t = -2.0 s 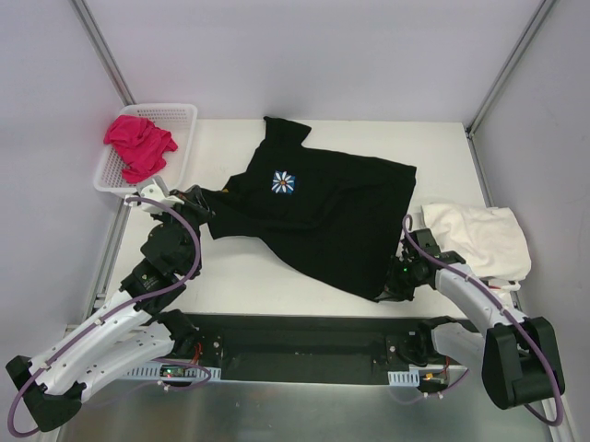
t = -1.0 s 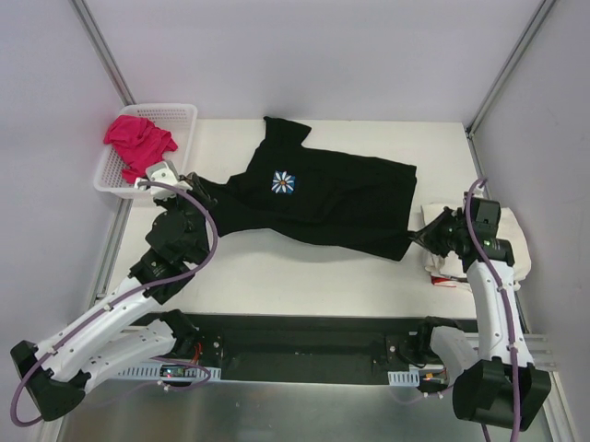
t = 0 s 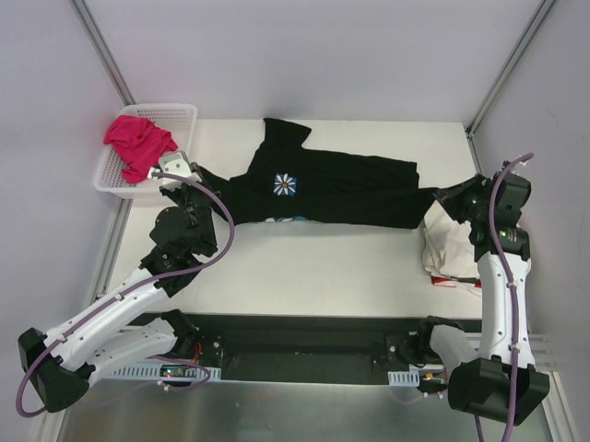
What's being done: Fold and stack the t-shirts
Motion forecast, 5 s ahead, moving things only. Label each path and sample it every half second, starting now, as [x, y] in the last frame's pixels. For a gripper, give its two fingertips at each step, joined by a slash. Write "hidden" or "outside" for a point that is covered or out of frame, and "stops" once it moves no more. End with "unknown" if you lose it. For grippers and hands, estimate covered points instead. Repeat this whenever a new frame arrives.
black daisy-print t-shirt: [315, 182] [331, 171] [347, 161] [355, 170] [355, 193] [348, 168] [321, 104] [313, 95] [383, 154] [441, 202] [421, 190]
robot's left gripper: [192, 161]/[193, 161] [209, 133]/[210, 133] [198, 90]/[199, 90] [136, 59]/[138, 59] [69, 47]/[71, 48] outside outside outside [51, 10]/[53, 10] [193, 23]/[194, 23] [259, 120]/[260, 120]
robot's right gripper: [435, 192]/[435, 192] [453, 136]/[453, 136] [475, 99]/[475, 99] [562, 45]/[562, 45] outside outside outside [482, 5]/[482, 5] [515, 21]/[515, 21] [449, 19]/[449, 19] [420, 0]/[420, 0]

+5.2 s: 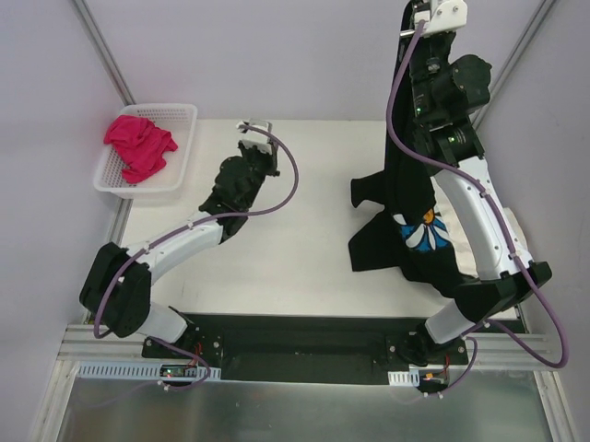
black daisy-print t-shirt: [412, 184] [412, 185] [411, 186] [410, 187] [410, 188] [410, 189] [410, 189] [410, 189] [408, 187] [363, 164] [330, 152]
robot's left gripper: [275, 140]/[278, 141] [303, 180]/[326, 189] [323, 204]/[340, 215] [357, 196]/[370, 208] [356, 213]/[366, 222] [352, 211]/[365, 222] [357, 194]/[369, 209] [362, 204]/[363, 205] [355, 188]/[355, 189] [313, 120]/[314, 120] [260, 91]/[261, 92]
robot's right gripper: [415, 2]/[415, 2] [414, 12]/[414, 12] [417, 15]/[417, 15] [427, 19]/[427, 19] [438, 18]/[438, 18] [438, 20]/[438, 20] [437, 22]/[437, 22] [437, 22]/[437, 22] [435, 25]/[435, 25] [427, 34]/[427, 34] [425, 42]/[425, 42]

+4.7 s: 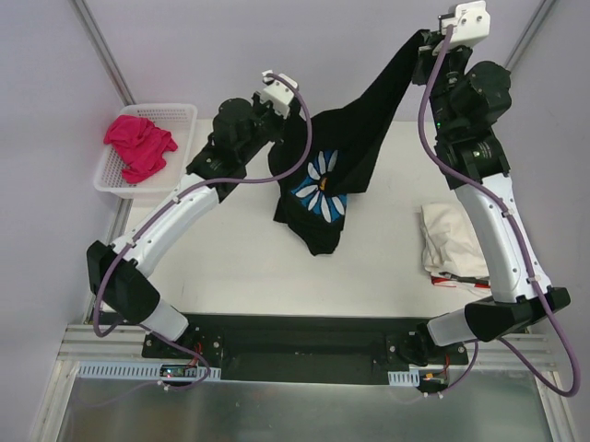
black daisy-print t-shirt: [339, 152] [322, 152] [310, 152] [314, 150] [318, 146] [320, 123] [316, 153] [317, 137] [321, 112] [311, 129] [302, 180]
robot's left gripper: [287, 107]/[288, 108] [239, 70]/[240, 70] [168, 61]/[170, 62] [177, 45]/[179, 45] [241, 5]/[242, 6] outside [176, 26]/[178, 27] [199, 7]/[201, 7] [242, 11]/[243, 11] [162, 61]/[170, 64] [145, 111]/[198, 132]
robot's right gripper: [423, 32]/[423, 32] [439, 55]/[439, 55] [479, 72]/[479, 72] [469, 66]/[469, 66] [417, 32]/[417, 32] [443, 32]/[443, 32] [470, 60]/[470, 60] [444, 47]/[444, 47] [417, 36]/[417, 36] [472, 80]/[476, 80] [488, 107]/[508, 108]

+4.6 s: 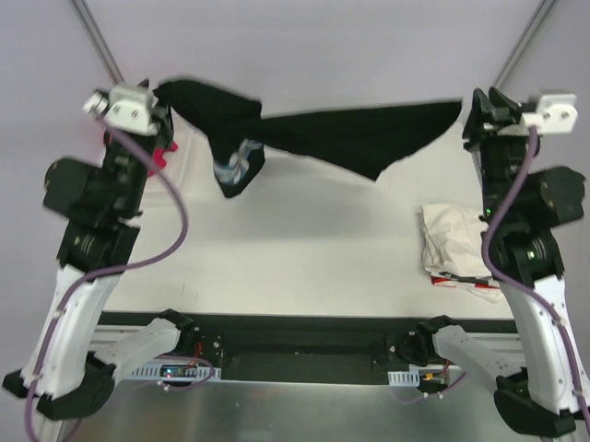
black daisy-print t-shirt: [309, 133] [301, 187] [293, 239] [293, 239] [293, 239] [293, 239] [293, 239] [293, 239] [293, 239] [294, 238] [295, 235]
robot's left gripper: [155, 78]/[173, 83] [148, 112]/[200, 133] [212, 135]/[252, 151] [237, 180]/[272, 190] [216, 245]/[252, 248] [220, 303]/[251, 305] [221, 309]/[250, 310] [236, 310]/[248, 311] [247, 310]/[248, 310] [245, 298]/[246, 298] [229, 226]/[230, 226]
robot's right gripper: [477, 87]/[487, 86] [483, 108]/[502, 108] [384, 138]/[394, 137] [359, 189]/[370, 189] [362, 186]/[373, 186] [363, 186]/[372, 187] [364, 186]/[372, 186] [366, 186]/[373, 186] [368, 187]/[372, 187] [369, 188]/[373, 188] [364, 220]/[376, 221]

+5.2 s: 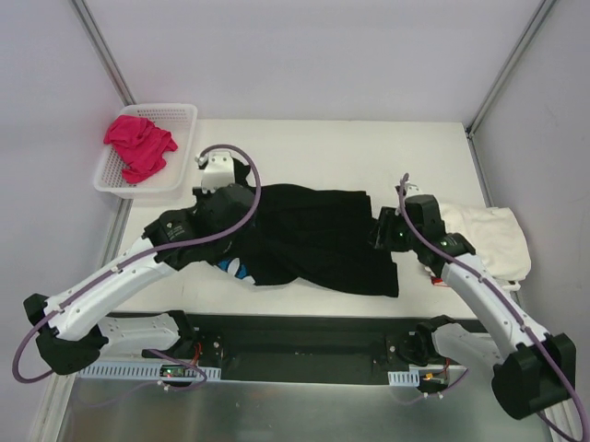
black daisy-print t-shirt: [293, 232] [286, 226] [286, 223] [286, 223] [286, 223] [286, 223] [286, 223] [285, 221] [282, 215] [288, 195] [300, 149]
robot's left gripper: [219, 200]/[220, 200] [211, 134]/[212, 134] [223, 127]/[224, 127] [224, 125]/[225, 125] [224, 126]/[226, 126] [225, 127]/[226, 127] [223, 128]/[224, 129] [222, 129]/[224, 129] [223, 131]/[224, 131] [230, 134]/[231, 134] [189, 74]/[191, 74]
robot's right gripper: [369, 238]/[382, 239] [369, 257]/[381, 259] [350, 293]/[360, 293] [335, 310]/[345, 309] [334, 305]/[345, 304] [336, 306]/[347, 305] [334, 307]/[345, 306] [338, 298]/[342, 298] [364, 272]/[364, 272] [385, 161]/[385, 161] [427, 78]/[427, 78]

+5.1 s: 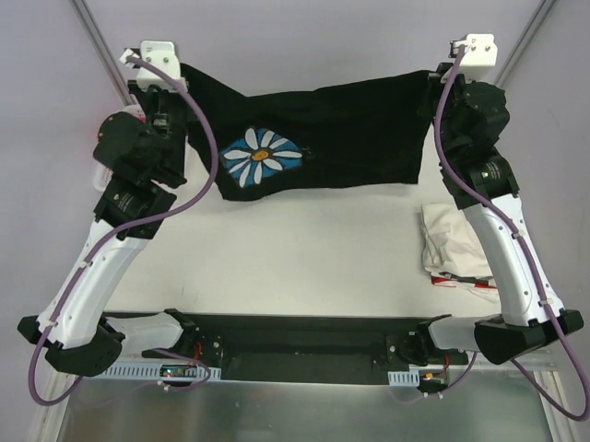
black daisy-print t-shirt: [304, 134] [311, 151] [307, 155] [315, 119] [322, 84] [313, 85] [314, 151] [331, 141] [334, 133] [336, 127] [332, 122]
robot's left gripper: [174, 64]/[176, 64] [143, 60]/[145, 60] [88, 48]/[90, 49] outside outside outside outside outside outside outside outside
robot's right gripper: [433, 76]/[433, 76] [461, 63]/[461, 63] [519, 13]/[519, 13] outside outside outside outside outside outside outside outside

